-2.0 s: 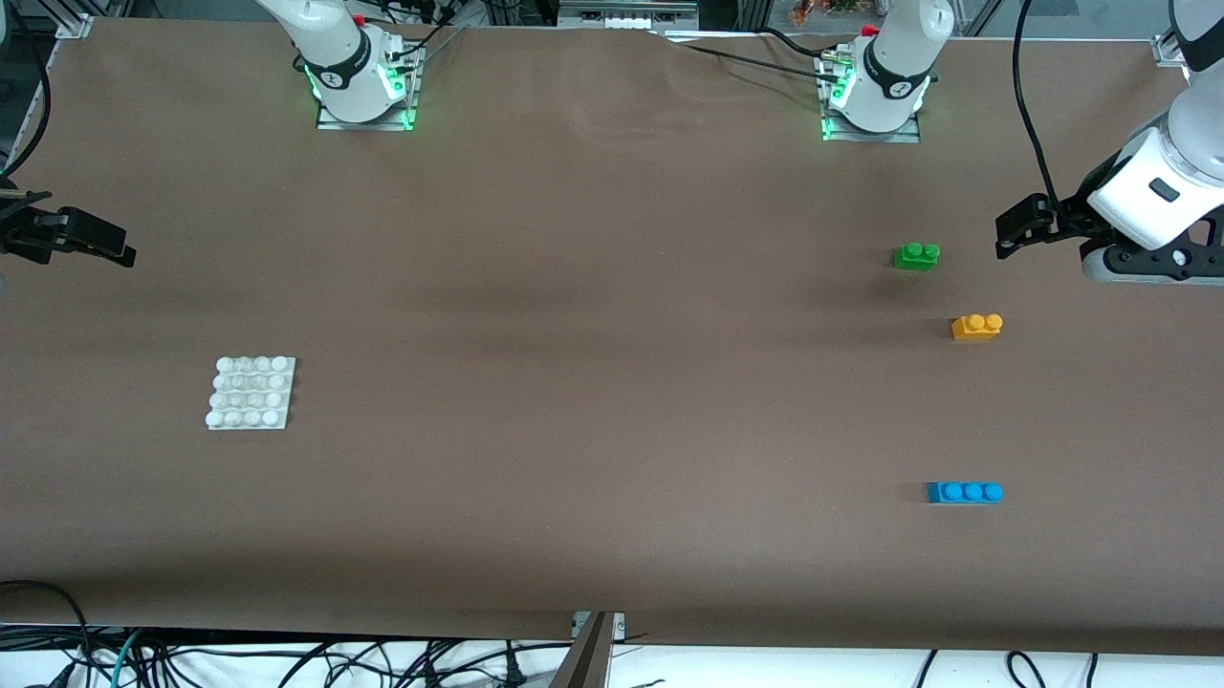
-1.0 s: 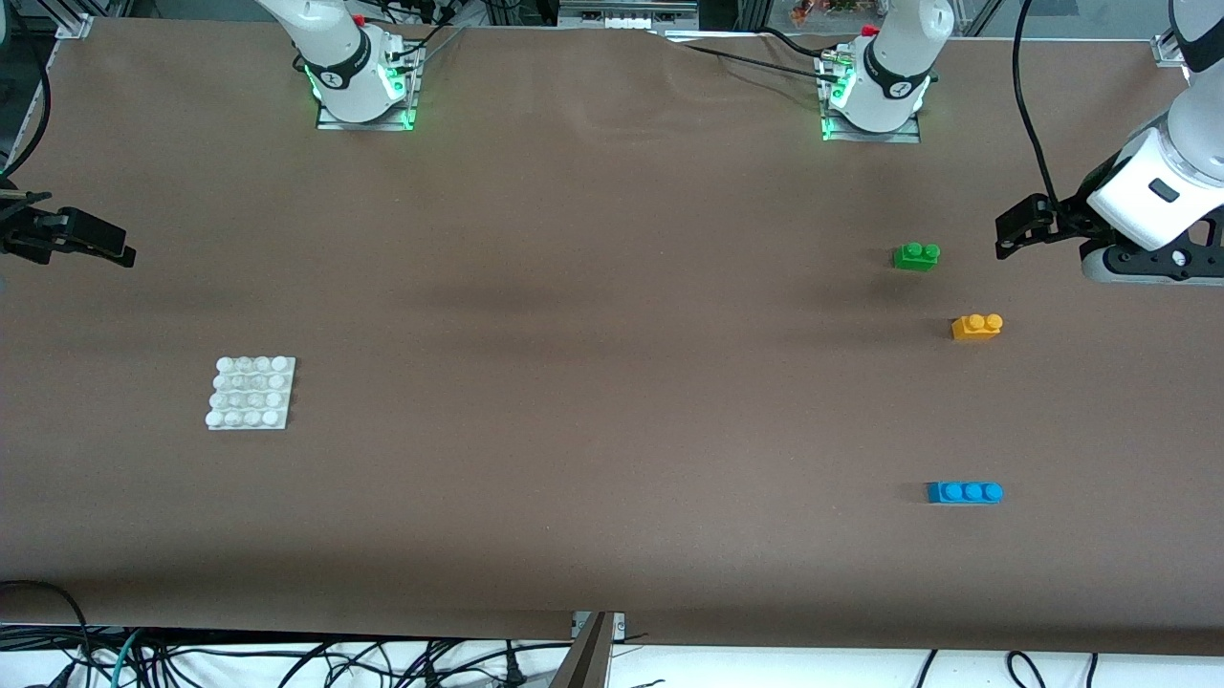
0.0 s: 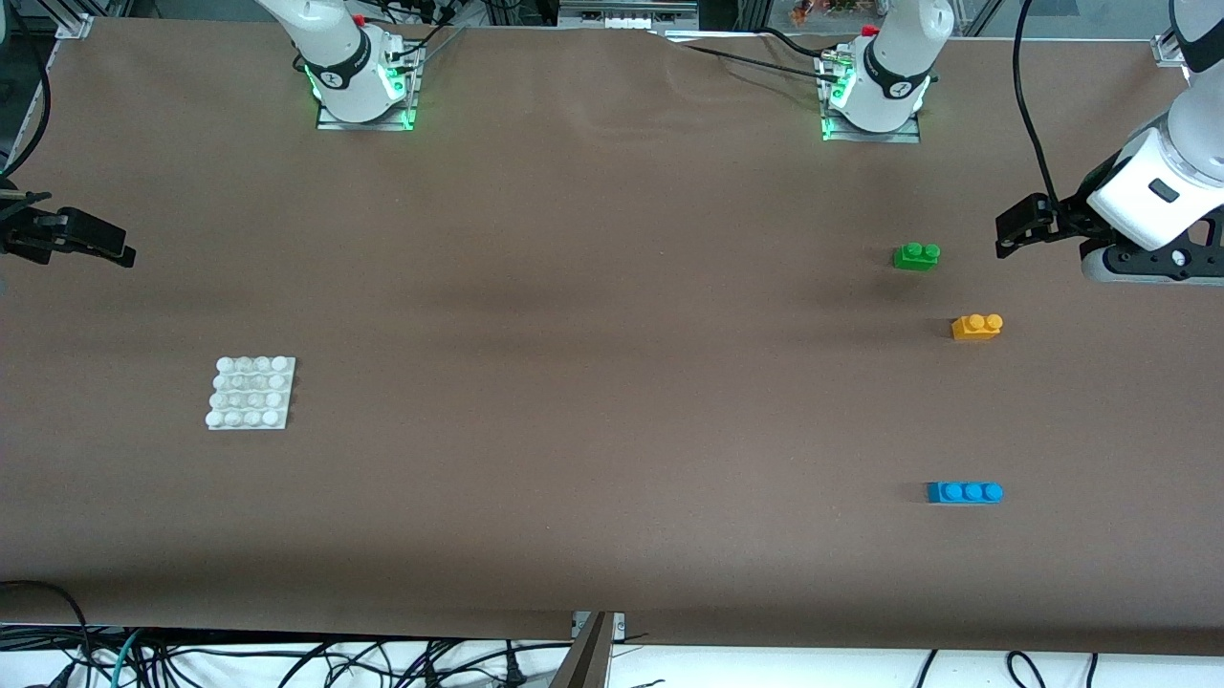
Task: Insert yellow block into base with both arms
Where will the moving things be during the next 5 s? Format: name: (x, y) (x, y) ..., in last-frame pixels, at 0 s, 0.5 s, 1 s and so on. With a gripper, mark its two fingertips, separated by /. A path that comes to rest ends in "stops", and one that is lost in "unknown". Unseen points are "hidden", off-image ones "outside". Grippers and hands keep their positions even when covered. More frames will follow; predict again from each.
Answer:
robot's right gripper: (51, 256)/(128, 259) (51, 256)/(128, 259) (51, 256)/(128, 259) (51, 256)/(128, 259) (51, 256)/(128, 259) (51, 256)/(128, 259) (54, 275)/(127, 282) (125, 346)/(185, 353) (173, 380)/(227, 387) (202, 383)/(252, 389) (204, 385)/(255, 390)

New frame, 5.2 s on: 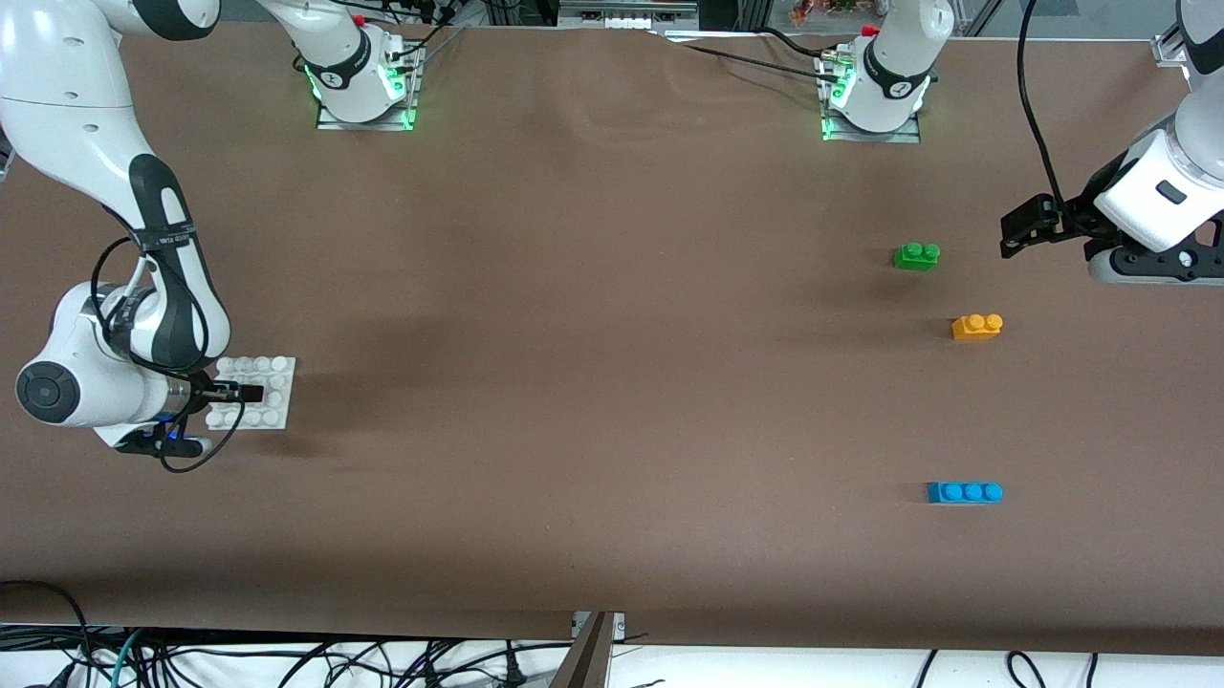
white studded base plate: (251, 392) (253, 393) (272, 398) (336, 404) (396, 402) (449, 394) (502, 384) (542, 372) (578, 359) (614, 346) (621, 348)
robot's right gripper: (207, 387)/(257, 391) (215, 388)/(265, 392) (236, 397)/(287, 398) (299, 409)/(349, 404) (364, 408)/(412, 401) (421, 397)/(470, 397) (477, 384)/(526, 386) (524, 371)/(573, 375) (575, 353)/(622, 357) (593, 342)/(640, 347) (601, 345)/(650, 350)

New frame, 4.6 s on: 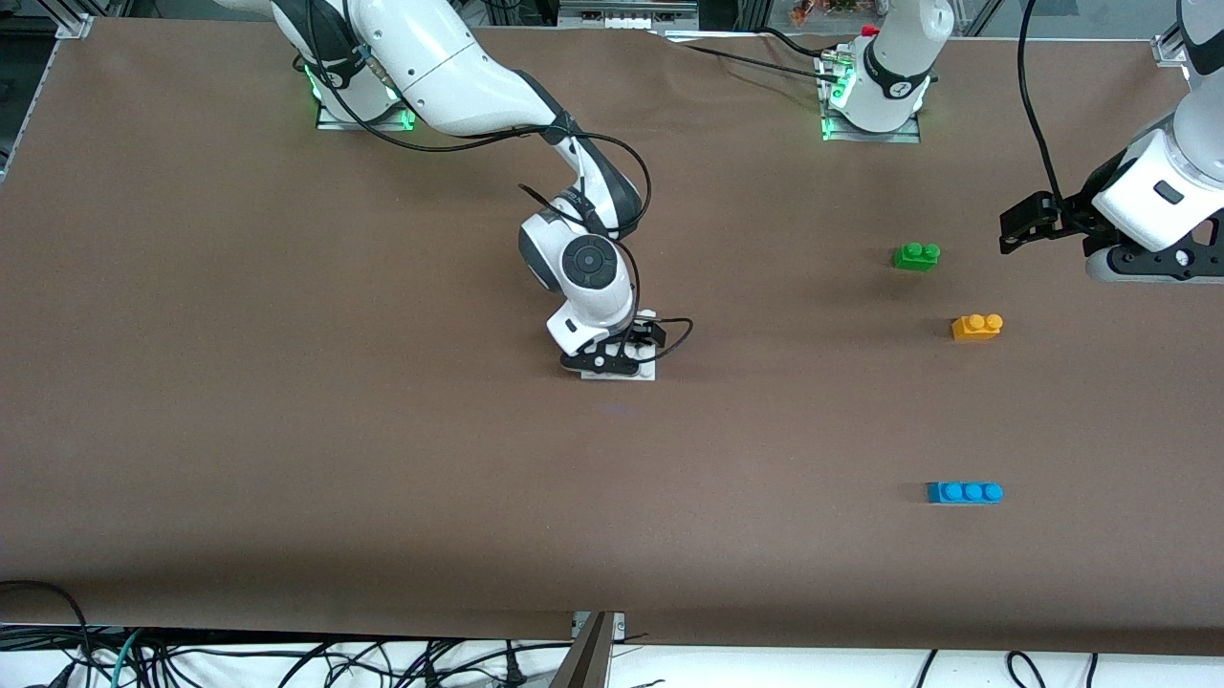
robot's left gripper: (1005, 246)/(1081, 247) (1005, 245)/(1082, 246) (1011, 245)/(1087, 246) (1026, 260)/(1097, 256) (1004, 313)/(1067, 309) (980, 322)/(1036, 322) (978, 329)/(1029, 331) (967, 328)/(1016, 328) (962, 324)/(1010, 324) (967, 325)/(999, 324) (958, 318)/(992, 319)
robot's right gripper: (594, 342)/(641, 347) (600, 344)/(650, 349) (547, 359)/(604, 360) (356, 399)/(424, 396) (193, 374)/(263, 376) (8, 283)/(92, 287) outside/(78, 260) (2, 259)/(86, 260) stops

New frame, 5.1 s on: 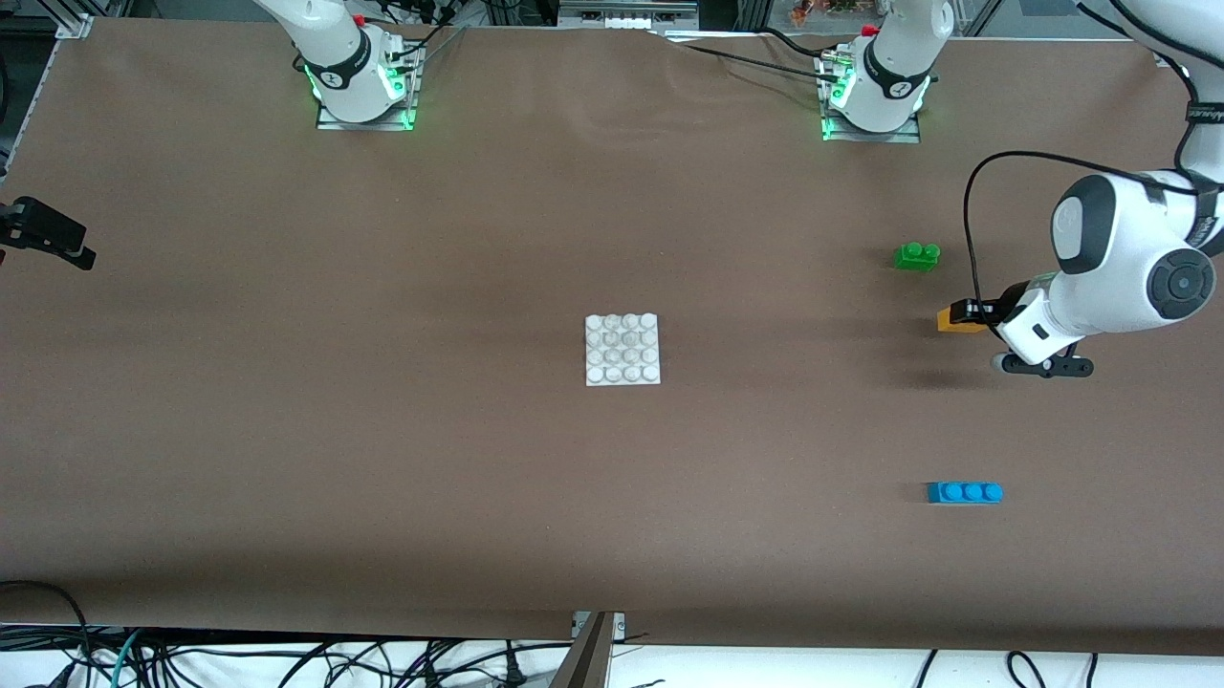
yellow block: (962, 319) (880, 310) hidden hidden hidden hidden hidden hidden (622, 336) stops
robot's left gripper: (954, 316)/(988, 318) (857, 300)/(895, 308) (684, 292)/(721, 295) (622, 333)/(657, 331) (606, 330)/(639, 328) (609, 332)/(642, 330) (606, 332)/(639, 331) (599, 333)/(647, 332) (639, 337)/(696, 330) (799, 312)/(869, 302) (959, 255)/(1038, 258)

